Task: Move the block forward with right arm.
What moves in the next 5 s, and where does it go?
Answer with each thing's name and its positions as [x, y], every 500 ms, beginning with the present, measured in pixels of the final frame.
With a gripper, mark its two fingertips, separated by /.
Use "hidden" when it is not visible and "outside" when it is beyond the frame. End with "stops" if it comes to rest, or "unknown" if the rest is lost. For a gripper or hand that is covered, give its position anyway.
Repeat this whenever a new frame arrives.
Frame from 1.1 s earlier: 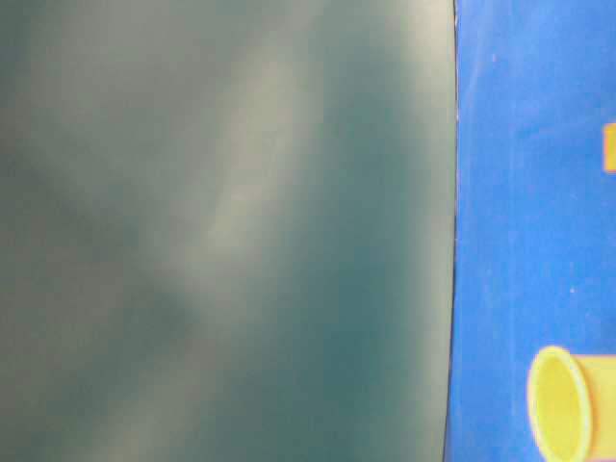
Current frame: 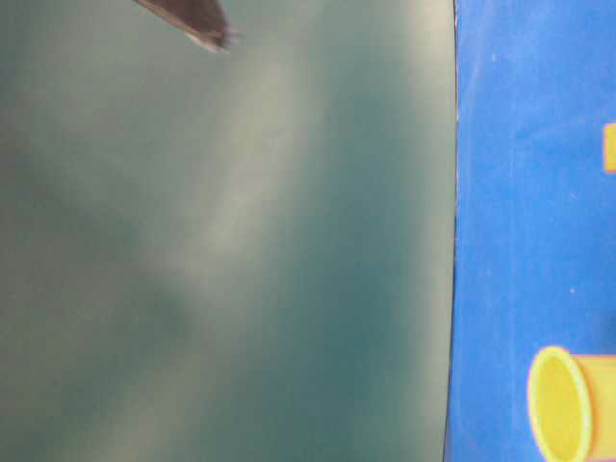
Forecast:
orange block: [614, 147] [614, 147] [614, 147] [614, 147] [614, 147] [608, 148] [598, 150] [570, 146] [441, 117] [326, 85] hidden
black gripper: [237, 37]/[223, 49] [350, 73]/[332, 86] [464, 110]/[441, 123] [566, 147]/[525, 158] [610, 150]/[574, 162] [614, 145]/[588, 156] [614, 148]/[585, 157] [593, 146]/[563, 153] [462, 117]/[433, 125] [344, 81]/[318, 99] outside

